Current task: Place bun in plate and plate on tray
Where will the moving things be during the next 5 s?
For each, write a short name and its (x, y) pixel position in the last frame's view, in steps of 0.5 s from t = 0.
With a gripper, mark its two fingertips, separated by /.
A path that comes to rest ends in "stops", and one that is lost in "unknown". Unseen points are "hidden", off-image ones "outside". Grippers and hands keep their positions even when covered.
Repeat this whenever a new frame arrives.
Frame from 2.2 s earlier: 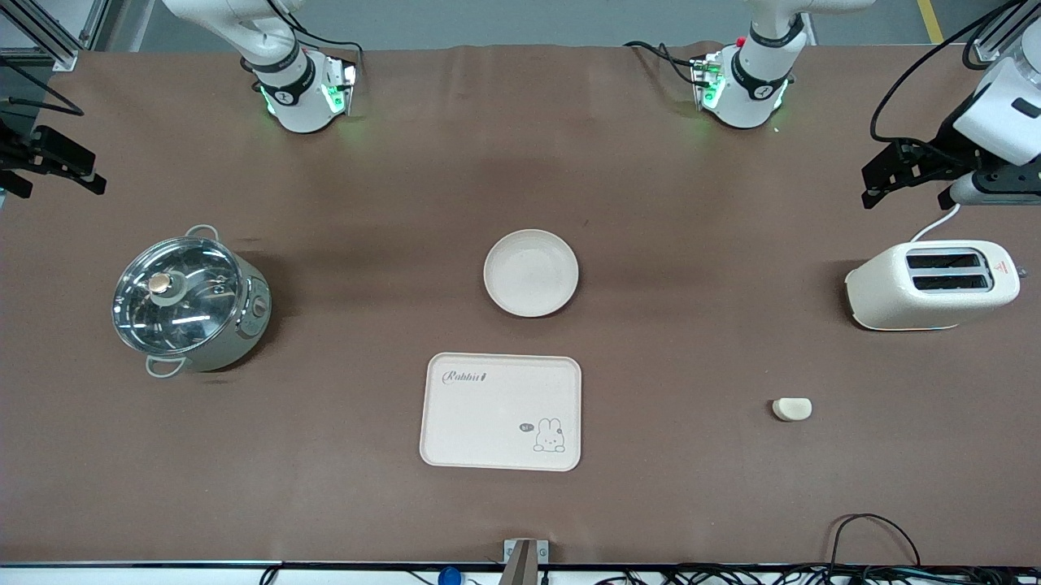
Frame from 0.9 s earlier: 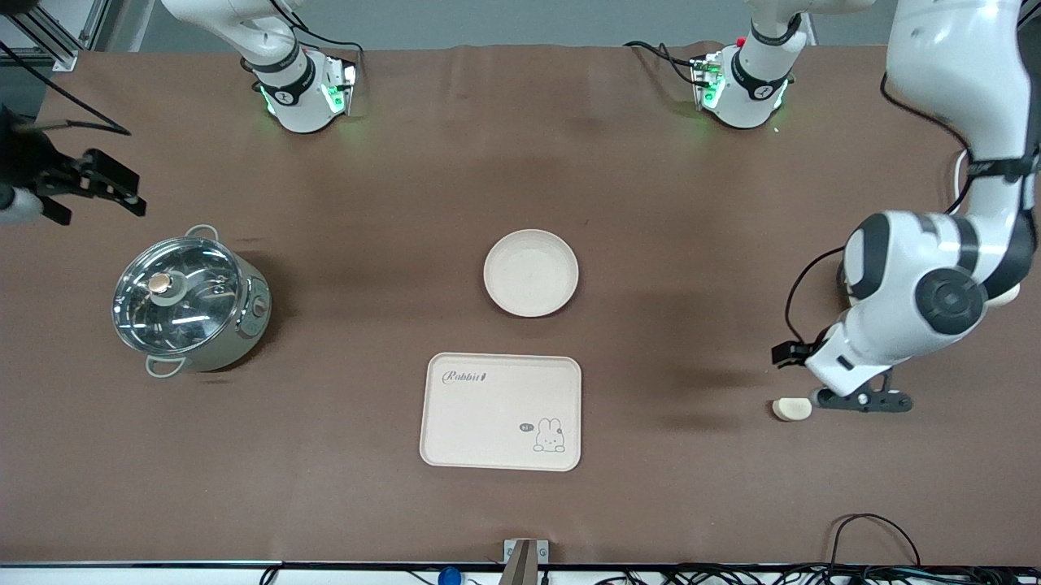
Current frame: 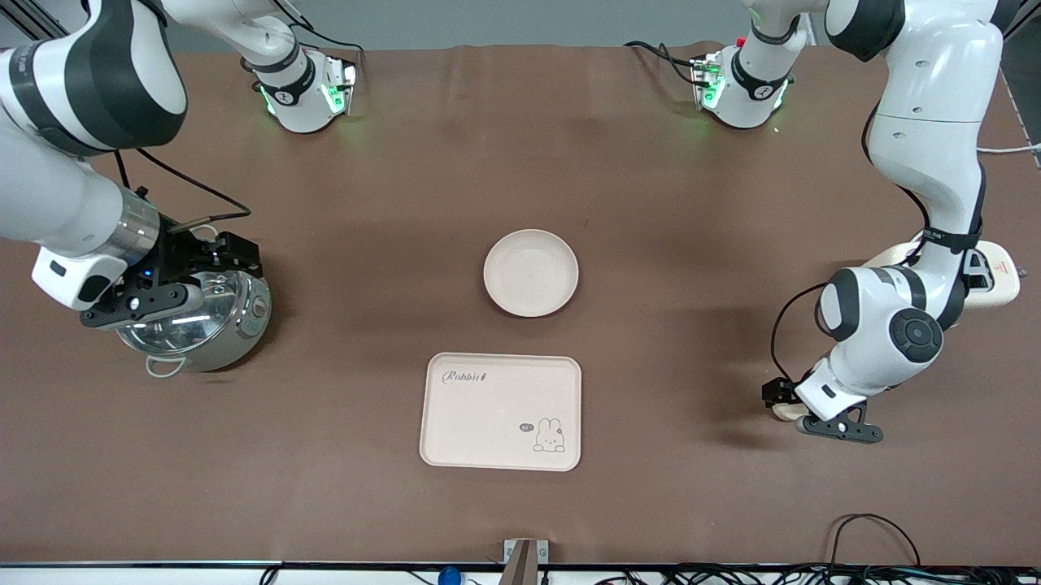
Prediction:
small white bun: (792, 408) (793, 410) (774, 412) (707, 387) hidden hidden hidden (553, 268) stops
robot's left gripper: (770, 403)/(816, 411) (777, 408)/(808, 414) (781, 414)/(788, 416) (698, 394)/(704, 395) (601, 316)/(607, 315) (535, 265)/(547, 261) (520, 276)/(558, 262) (556, 306)/(599, 288) (694, 340)/(749, 333) (797, 284)/(863, 286) (912, 199)/(983, 203)
robot's right gripper: (202, 287)/(259, 272) (233, 310)/(288, 294) (249, 322)/(303, 307) (253, 329)/(306, 313) (283, 341)/(333, 327) (326, 345)/(372, 329) (354, 349)/(398, 334) (382, 346)/(425, 331) (440, 323)/(472, 308) (476, 288)/(500, 274) (480, 284)/(503, 271)

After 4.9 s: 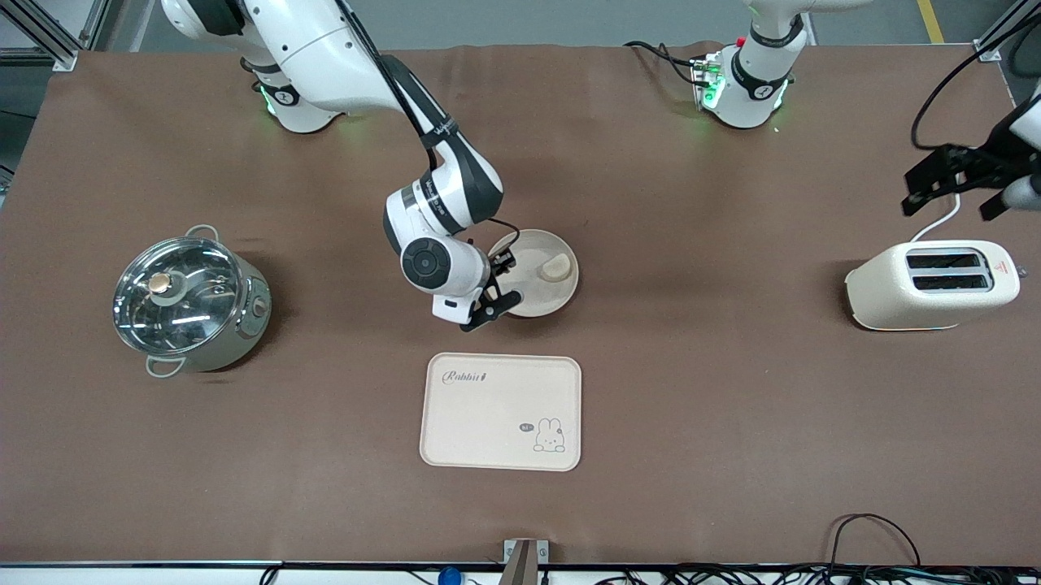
small white bun: (553, 268) (553, 268) (553, 268) (552, 267) (543, 282) (526, 321) (521, 378) (521, 408) (523, 426) (524, 442) (525, 440)
round cream plate: (530, 273) (530, 273) (530, 273) (529, 274) (519, 288) (499, 323) (493, 376) (496, 398) (499, 407) (503, 416) (503, 416)
robot's right gripper: (482, 282)/(506, 268) (475, 288)/(497, 276) (478, 289)/(494, 280) (484, 285)/(488, 283) (486, 289)/(488, 288) (453, 325)/(454, 325) (438, 375)/(440, 375) (457, 400)/(459, 401) (455, 404)/(457, 404) (450, 401)/(462, 402) (394, 401)/(416, 401)

